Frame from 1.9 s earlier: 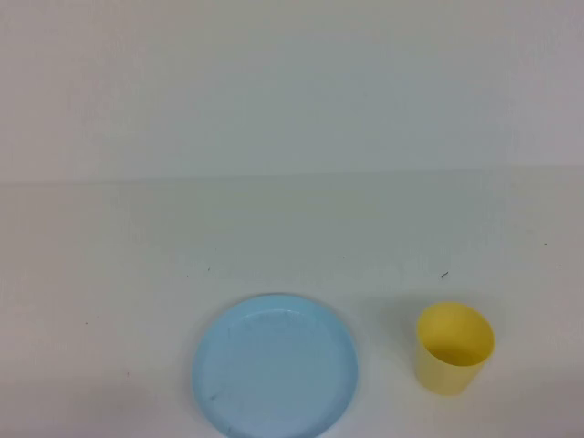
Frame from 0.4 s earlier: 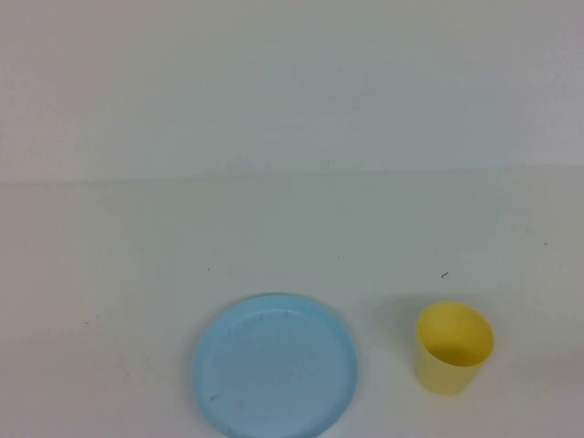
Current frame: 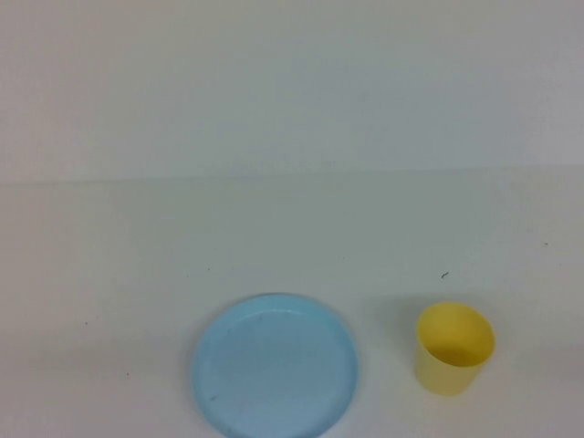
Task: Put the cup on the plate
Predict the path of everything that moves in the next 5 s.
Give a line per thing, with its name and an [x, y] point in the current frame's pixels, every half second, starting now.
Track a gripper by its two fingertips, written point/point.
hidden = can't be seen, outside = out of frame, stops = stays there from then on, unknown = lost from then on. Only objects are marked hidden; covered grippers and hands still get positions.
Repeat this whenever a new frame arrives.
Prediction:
light blue plate: [275, 369] [275, 369] [275, 369] [275, 369] [275, 369] [275, 369] [298, 359] [312, 361] [323, 367] [333, 373] [333, 373]
yellow cup: [454, 348] [454, 348] [454, 348] [454, 348] [454, 348] [454, 348] [454, 348] [454, 348] [455, 348] [456, 348] [459, 330]
robot's left gripper: outside outside [115, 319]/[139, 325] [210, 331]/[233, 341] [194, 334]/[217, 343] [196, 354]/[211, 360] [229, 317]/[230, 317] [271, 333]/[272, 333] [242, 270]/[249, 274] [129, 179]/[129, 180] [52, 291]/[52, 291]
robot's right gripper: outside outside outside outside outside outside outside outside outside [526, 343]/[542, 332] [490, 301]/[516, 284]

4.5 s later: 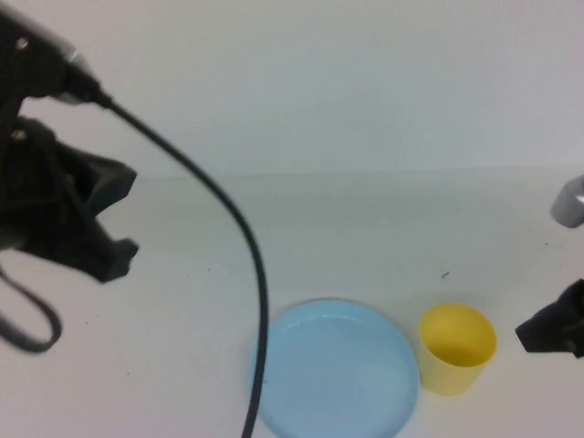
yellow cup: [456, 348] [459, 330] [461, 313] [464, 296] [360, 342] [339, 351] stops
robot's left gripper: [129, 179]/[129, 180] [52, 291]/[52, 291] [37, 301]/[37, 301] [10, 333]/[10, 333] outside outside outside outside outside outside outside
robot's right gripper: [526, 343]/[542, 332] [490, 301]/[516, 284] [460, 335]/[482, 319] [478, 277]/[479, 275] [354, 323]/[355, 321] [346, 330]/[352, 321] [357, 297]/[365, 289] [490, 160]/[490, 159] outside outside outside

